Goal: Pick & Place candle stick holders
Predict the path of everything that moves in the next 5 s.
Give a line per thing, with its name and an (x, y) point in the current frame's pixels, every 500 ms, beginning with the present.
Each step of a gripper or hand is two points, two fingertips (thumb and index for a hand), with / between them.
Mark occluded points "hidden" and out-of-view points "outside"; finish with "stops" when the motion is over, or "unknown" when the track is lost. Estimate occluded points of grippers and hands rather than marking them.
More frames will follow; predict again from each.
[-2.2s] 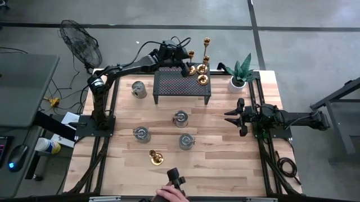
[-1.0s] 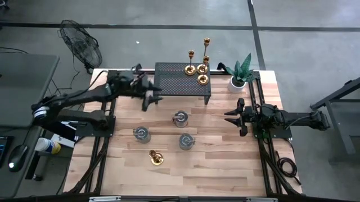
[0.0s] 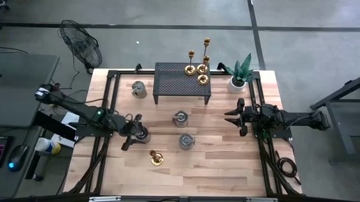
gold candlestick holder: (156, 158) (156, 158) (156, 158) (156, 158) (157, 156) (164, 147) (172, 126) (177, 99) (181, 83) (188, 72) (189, 69)
robot's left gripper: (150, 134)/(146, 143) (155, 150)/(150, 159) (157, 156)/(154, 162) (158, 155)/(156, 158) (157, 156)/(157, 156) (166, 146)/(165, 146) (175, 121)/(175, 121) (178, 93)/(178, 93) (182, 79)/(182, 80) (189, 66)/(189, 66) (189, 64)/(189, 65)

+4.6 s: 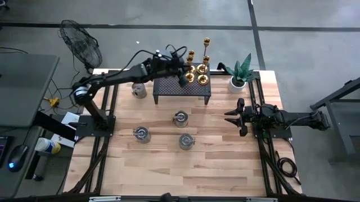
gold candlestick holder: (190, 70) (189, 69) (190, 70) (191, 71) (191, 71) (191, 73) (192, 74) stops
robot's left gripper: (191, 66)/(191, 66) (189, 64)/(189, 64) (191, 67)/(191, 67) (191, 67)/(192, 67) (191, 68)/(191, 68) (192, 69)/(192, 70) (192, 69)/(192, 70) (193, 71)/(193, 72) (193, 71)/(193, 72) stops

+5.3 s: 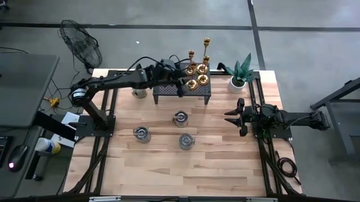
human hand: outside outside outside (129, 199)/(121, 196) (134, 190)/(125, 186) (134, 189)/(124, 185) (133, 188)/(124, 183) stops
robot's left gripper: (187, 74)/(189, 78) (168, 75)/(171, 78) (144, 82)/(148, 83) (132, 81)/(136, 82) (130, 82)/(134, 83) (130, 85)/(134, 87) (130, 87)/(134, 88) (130, 88)/(132, 88) (131, 88)/(131, 88) (132, 85)/(132, 85) (133, 85)/(133, 85)

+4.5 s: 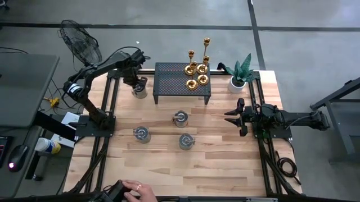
robot's left gripper: (132, 85)/(132, 85) (133, 85)/(133, 85) (131, 84)/(131, 84) (129, 84)/(135, 87) (133, 87)/(134, 87) (133, 86)/(133, 86) (134, 84)/(134, 84) (134, 83)/(135, 84) (137, 89)/(143, 93) (136, 92)/(142, 98) (133, 89)/(141, 94)

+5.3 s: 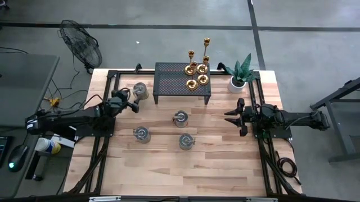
robot's left gripper: (130, 90)/(140, 97) (130, 91)/(141, 97) (133, 92)/(144, 98) (134, 91)/(145, 95) (137, 90)/(149, 93) (138, 90)/(150, 93) (137, 89)/(149, 91) (137, 87)/(149, 89) (139, 84)/(151, 86) (138, 84)/(149, 85) (135, 83)/(147, 84)

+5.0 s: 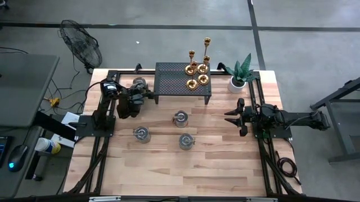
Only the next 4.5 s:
grey glass candle holder: (140, 86) (137, 84) (133, 78) (145, 75) (156, 72) (166, 70) (172, 68) (174, 67) stops
human hand: outside outside outside outside outside outside (147, 189)/(121, 194) (152, 181)/(126, 184) (154, 177)/(128, 177) (155, 175)/(129, 175)
robot's left gripper: (135, 83)/(147, 84) (132, 80)/(144, 82) (129, 74)/(141, 77) (141, 70)/(152, 76) (156, 68)/(163, 78) (168, 64)/(172, 75) (175, 64)/(178, 75) (177, 61)/(179, 72) stops

